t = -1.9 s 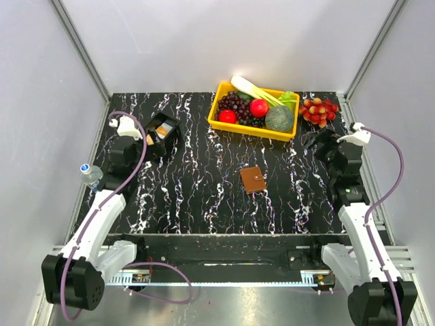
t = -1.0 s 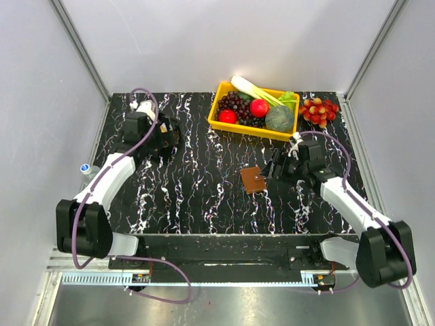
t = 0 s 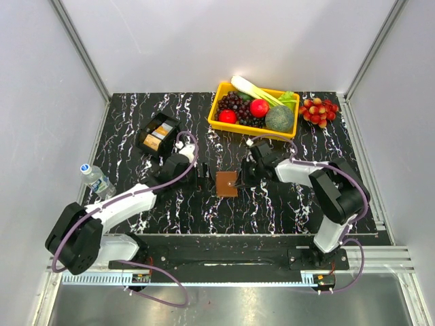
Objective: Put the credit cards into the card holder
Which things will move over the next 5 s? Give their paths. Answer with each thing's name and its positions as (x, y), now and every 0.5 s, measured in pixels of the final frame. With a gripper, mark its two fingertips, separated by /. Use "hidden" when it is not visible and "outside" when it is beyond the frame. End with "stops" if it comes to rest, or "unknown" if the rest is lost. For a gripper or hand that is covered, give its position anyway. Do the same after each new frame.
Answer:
brown leather card holder: (227, 184) (218, 186) (217, 187) (221, 190) (220, 192) (217, 194) (217, 196) (217, 196) (219, 194) stops
left gripper: (211, 185)/(206, 166) (208, 190)/(204, 175) (209, 191)/(207, 178) (211, 190)/(214, 181) (209, 190)/(215, 184) (206, 191)/(212, 186) (205, 192)/(211, 188) (204, 192)/(211, 189) (204, 196)/(211, 192) (205, 196)/(210, 190) (191, 165)/(185, 147)
right gripper: (235, 185)/(243, 165) (227, 188)/(235, 168) (229, 193)/(232, 173) (235, 195)/(230, 175) (232, 195)/(225, 175) (226, 199)/(219, 180) (224, 204)/(215, 187) (224, 206)/(214, 189) (234, 206)/(230, 190) (244, 213)/(247, 195) (235, 186)/(240, 165)

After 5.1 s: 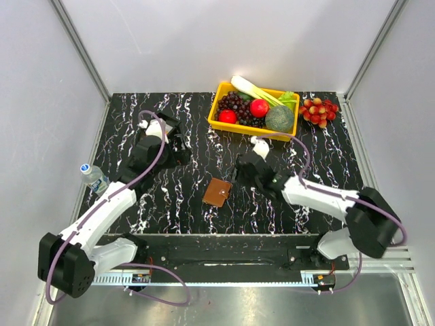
black card box: (158, 135) (158, 135) (158, 135) (158, 135) (159, 136) (160, 136) (159, 136) (164, 139) (187, 150) (218, 158) (246, 161)
silver credit card: hidden hidden (158, 135) (158, 135) (158, 135) hidden (159, 136) (164, 139) (188, 151) (218, 158) (245, 161)
left gripper: (188, 160)/(181, 139) (172, 166)/(163, 148) (160, 168)/(150, 150) (158, 162)/(146, 143) (169, 148)/(160, 127) (178, 134)/(174, 113) (181, 130)/(179, 110) (188, 138)/(186, 118) (213, 148)/(210, 128) (245, 156)/(241, 135) (275, 161)/(269, 138)
right gripper: (233, 181)/(238, 160) (209, 159)/(213, 140) (188, 143)/(191, 125) (176, 137)/(179, 119) (197, 141)/(201, 121) (231, 148)/(242, 127) (250, 166)/(263, 146) (251, 167)/(264, 147) (250, 170)/(262, 150) (263, 176)/(277, 157) (284, 182)/(301, 165)

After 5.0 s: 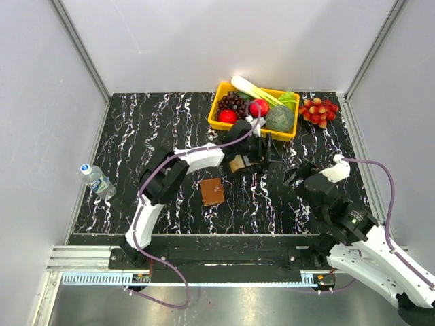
black card box: (246, 161) (258, 163) (258, 163) (259, 164) (260, 165) (262, 166) (261, 167) (261, 167) (263, 167) stops
silver credit card: (245, 161) (258, 164) (258, 163) (259, 164) (259, 165) (260, 167) (260, 167) (260, 167) (262, 168) (262, 167) (267, 168)
left gripper: (275, 161)/(270, 139) (273, 158)/(267, 136) (247, 146)/(239, 125) (241, 153)/(234, 133) (243, 162)/(235, 142) (245, 170)/(236, 150) (244, 175)/(233, 153) (244, 178)/(232, 157) (246, 179)/(235, 159) stops
right gripper: (285, 182)/(302, 165) (280, 184)/(294, 167) (265, 177)/(277, 159) (262, 165)/(273, 146) (266, 159)/(277, 138) (270, 152)/(281, 129) (264, 154)/(269, 132) (260, 160)/(260, 137) (256, 164)/(256, 142) (251, 162)/(253, 140) (247, 160)/(251, 136)

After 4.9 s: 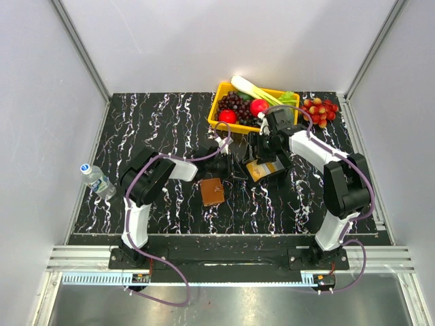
silver credit card: (267, 168) (264, 168) (264, 168) (259, 169) (254, 170) stops
right gripper: (246, 160)/(251, 137) (256, 157)/(256, 134) (254, 164)/(256, 142) (250, 163)/(254, 140) (244, 162)/(252, 139) (243, 165)/(252, 141) (242, 167)/(252, 145) (243, 167)/(252, 147) (245, 166)/(253, 150) (248, 166)/(254, 155) (249, 165)/(254, 157)

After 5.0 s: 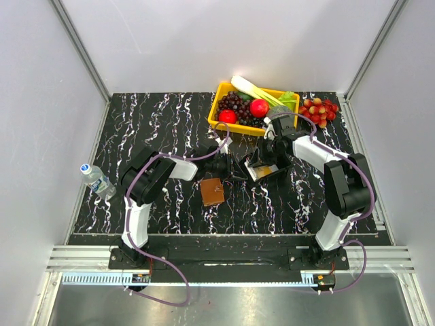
silver credit card: (254, 170) (254, 170) (254, 170) (256, 168) (256, 167) (257, 167) (260, 168) (261, 169) (263, 166) (266, 159) (258, 156)
left gripper: (247, 179)/(235, 160) (247, 179)/(235, 160) (247, 179)/(235, 160) (247, 178)/(235, 160) (248, 178)/(235, 160) (248, 178)/(236, 160) (249, 178)/(236, 160) (249, 178)/(237, 160) (249, 178)/(237, 160) (251, 176)/(237, 155) (239, 170)/(226, 147)
right gripper: (249, 165)/(254, 158) (250, 164)/(254, 160) (251, 162)/(256, 160) (254, 160)/(258, 158) (256, 161)/(259, 159) (257, 161)/(261, 159) (261, 163)/(265, 162) (262, 165)/(266, 164) (264, 161)/(267, 160) (267, 155)/(270, 155) (261, 153)/(264, 154)

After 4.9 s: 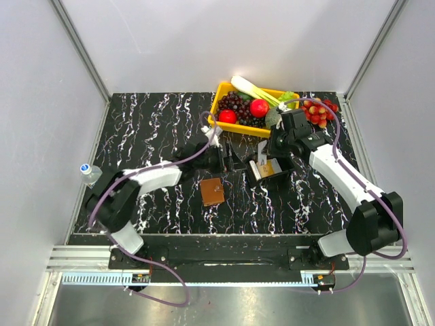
brown leather card holder: (212, 192) (212, 192) (212, 192) (212, 192) (213, 192) (213, 191) (218, 188) (224, 187) (224, 188) (222, 189) (215, 190)
silver credit card: (262, 153) (226, 177) (214, 182) (219, 185) (224, 188) (224, 186) (226, 184) (229, 183) (229, 182) (220, 174) (216, 180)
left gripper: (243, 167)/(230, 145) (210, 188)/(201, 166) (202, 193)/(194, 172) (202, 192)/(195, 171) (204, 192)/(196, 172) (210, 192)/(200, 171) (219, 190)/(205, 169) (225, 188)/(208, 166) (226, 189)/(210, 166) (222, 185)/(205, 164) (212, 188)/(196, 167)
right gripper: (266, 151)/(268, 151) (227, 173)/(231, 173) (214, 177)/(217, 177) (217, 179)/(220, 179) (222, 182)/(226, 182) (224, 180)/(228, 181) (227, 179)/(231, 180) (229, 178)/(233, 180) (230, 178)/(233, 179) (222, 174)/(225, 176) (217, 177)/(220, 178)

